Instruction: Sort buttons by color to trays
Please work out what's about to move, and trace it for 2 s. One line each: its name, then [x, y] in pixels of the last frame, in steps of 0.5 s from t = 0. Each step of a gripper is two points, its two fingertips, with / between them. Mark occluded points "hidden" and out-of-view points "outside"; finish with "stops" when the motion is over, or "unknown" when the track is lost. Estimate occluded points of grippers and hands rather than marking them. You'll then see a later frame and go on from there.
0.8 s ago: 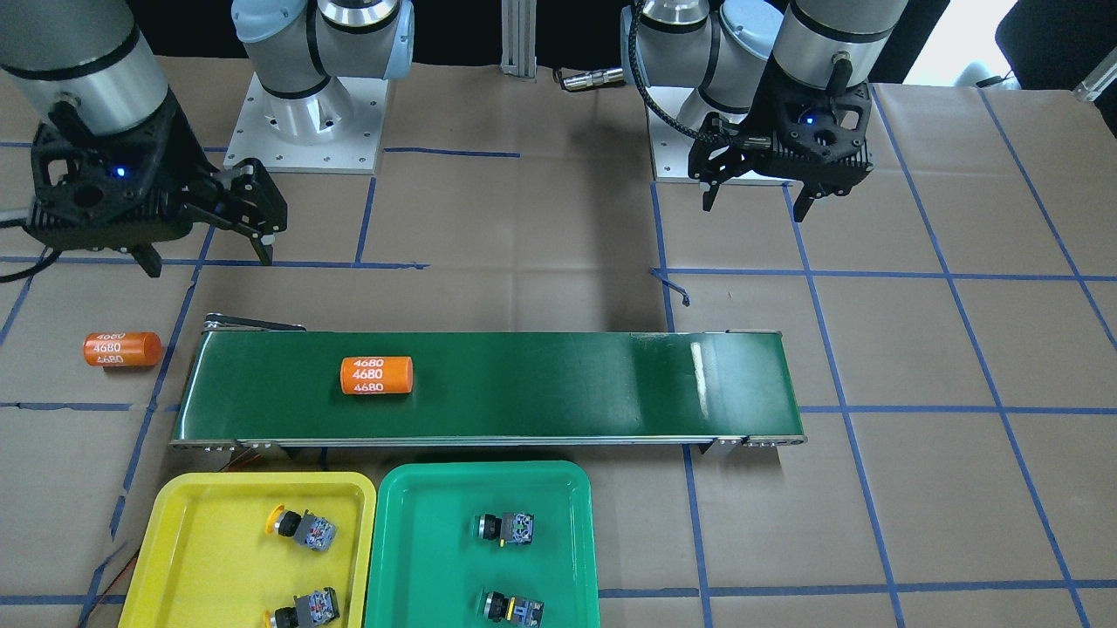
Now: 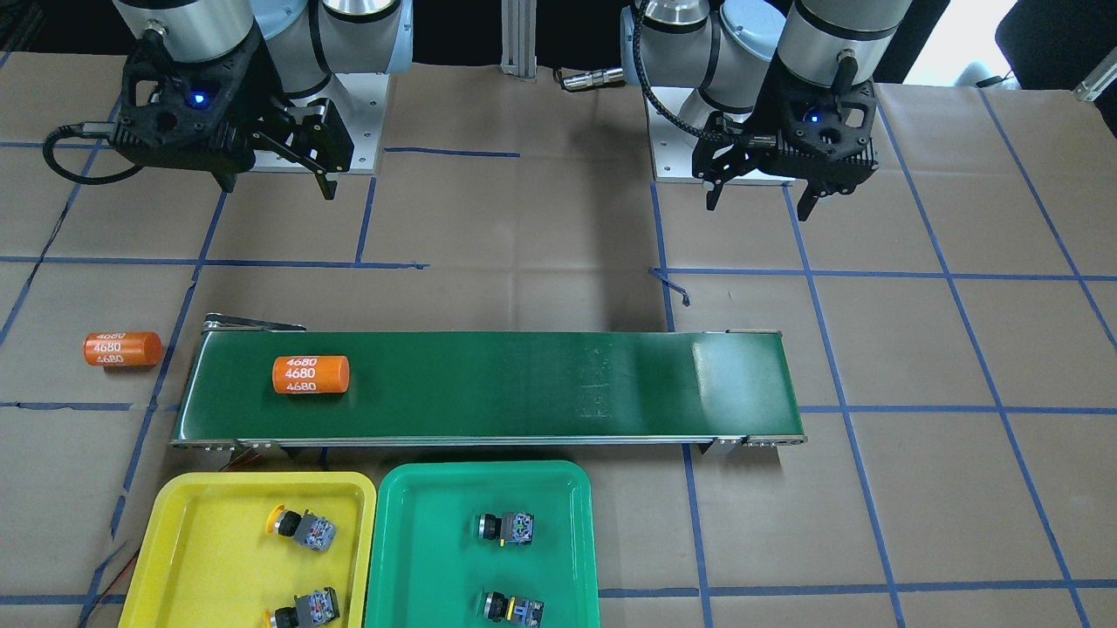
orange cylinder marked 4680: [311, 375] [270, 374] [225, 377] [169, 390] [113, 402]
robot's right gripper: [324, 195]/[232, 188] [297, 207]/[203, 201] [298, 205]/[206, 199] [308, 198]/[219, 193] [307, 199]/[217, 193]

